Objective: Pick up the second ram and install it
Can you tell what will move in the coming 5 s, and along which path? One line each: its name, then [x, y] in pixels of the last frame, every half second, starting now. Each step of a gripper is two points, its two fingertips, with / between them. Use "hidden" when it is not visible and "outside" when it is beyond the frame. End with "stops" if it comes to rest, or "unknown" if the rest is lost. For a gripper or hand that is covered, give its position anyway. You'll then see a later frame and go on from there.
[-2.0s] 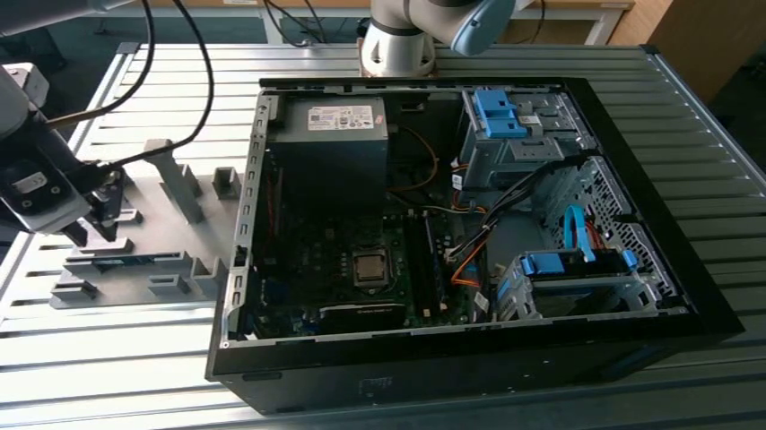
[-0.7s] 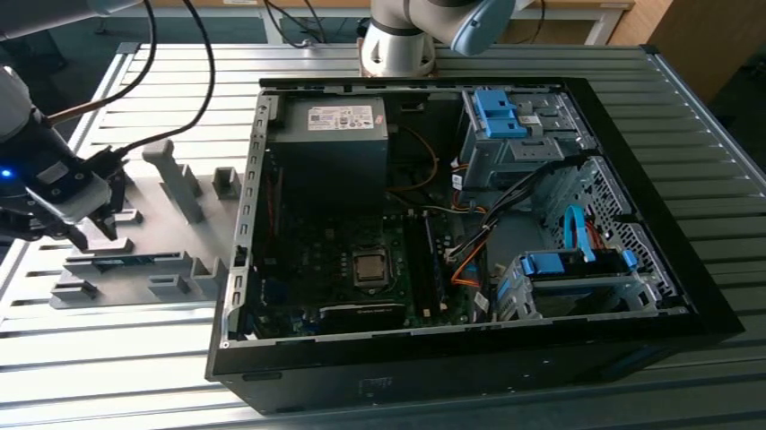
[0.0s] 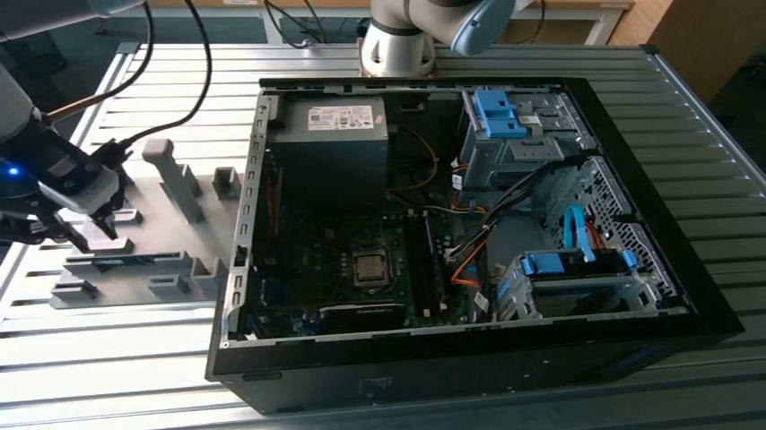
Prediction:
gripper: [114, 240]/[89, 252] [113, 240]/[89, 253] [113, 240]/[90, 254] [113, 240]/[91, 256] [113, 241]/[92, 257] [113, 241]/[94, 259] [113, 241]/[94, 259] [113, 241]/[95, 259] stops

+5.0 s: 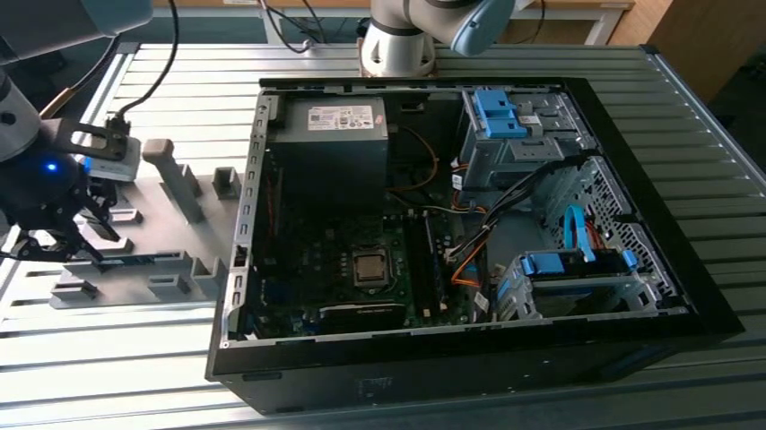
gripper: [113, 245]/[98, 264] [114, 247]/[101, 266] [115, 248]/[104, 268] [118, 249]/[107, 268] [119, 249]/[109, 269] [120, 252]/[112, 272] [123, 255]/[115, 274] [123, 256]/[116, 274] [124, 259]/[119, 272] stops

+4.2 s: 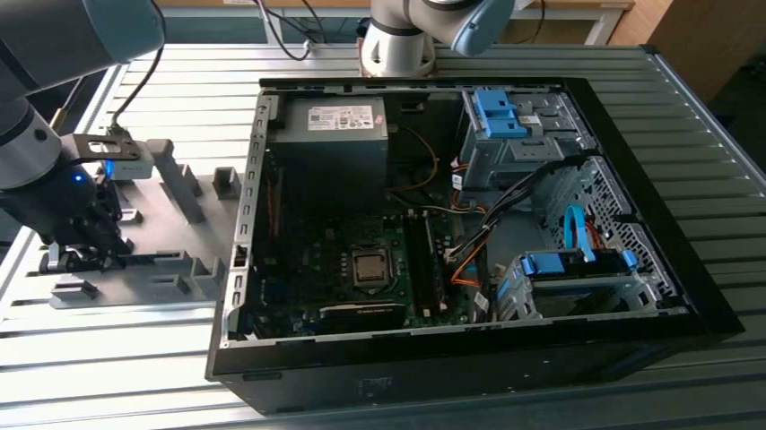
green RAM stick: [124, 262] [124, 262] [124, 262] [124, 262] [124, 262] [123, 260] [120, 258] [118, 256] [115, 253] [112, 250] [109, 247]
gripper: [124, 259]/[119, 273] [124, 260]/[120, 272] [124, 262]/[121, 270] [123, 265]/[122, 267] [123, 265]/[122, 267] [123, 265]/[122, 267] [121, 263]/[120, 266] [118, 260]/[117, 263] [113, 256]/[112, 259] [109, 252]/[108, 254] [108, 250]/[107, 253]

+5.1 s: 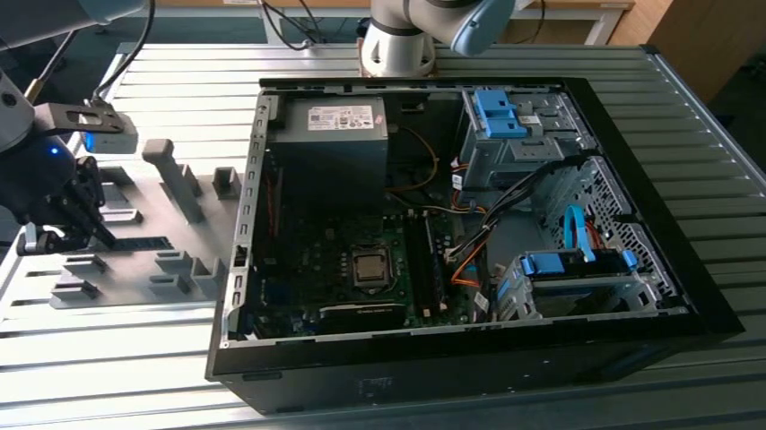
gripper: [107, 250]/[107, 253] [107, 250]/[106, 253] [106, 249]/[105, 252] [105, 248]/[104, 251] [103, 246]/[102, 249] [102, 245]/[101, 248] [100, 244]/[99, 247] [99, 242]/[98, 245] stops

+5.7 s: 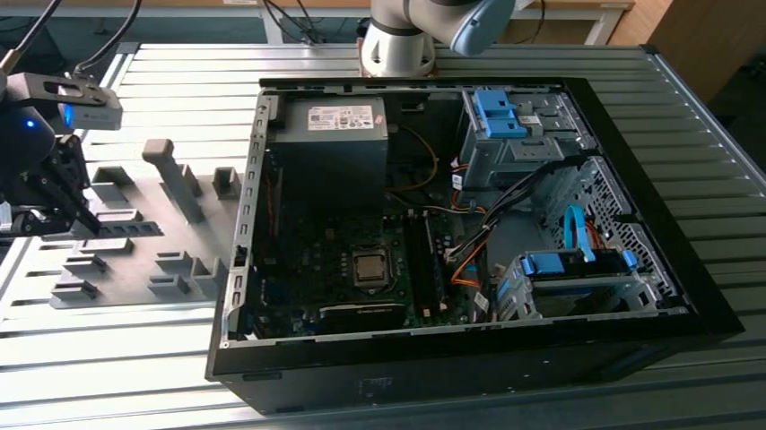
green RAM stick: [101, 232] [99, 230] [97, 228] [96, 227] [94, 225] [93, 224] [91, 222] [88, 219] [85, 217] stops
gripper: [93, 237]/[92, 240] [92, 236]/[91, 239] [91, 234]/[89, 237] [89, 233]/[88, 236] [88, 231]/[86, 234] [86, 230]/[85, 233] [84, 228]/[83, 231] [83, 227]/[81, 230] [79, 223]/[77, 226] stops

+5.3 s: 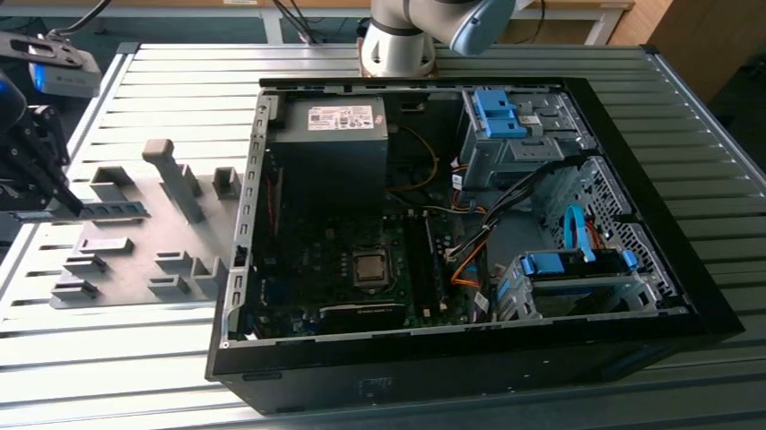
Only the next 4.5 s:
green RAM stick: [80, 213] [79, 211] [77, 209] [75, 207] [73, 204] [69, 201] [66, 197] [62, 193] [56, 188] [50, 183]
gripper: [74, 219]/[73, 222] [73, 218]/[72, 221] [71, 216]/[70, 219] [69, 214]/[68, 217] [67, 212]/[66, 215] [64, 209]/[63, 212] [61, 206]/[60, 209] [57, 202]/[56, 205] [52, 197]/[51, 200] [47, 192]/[45, 195]

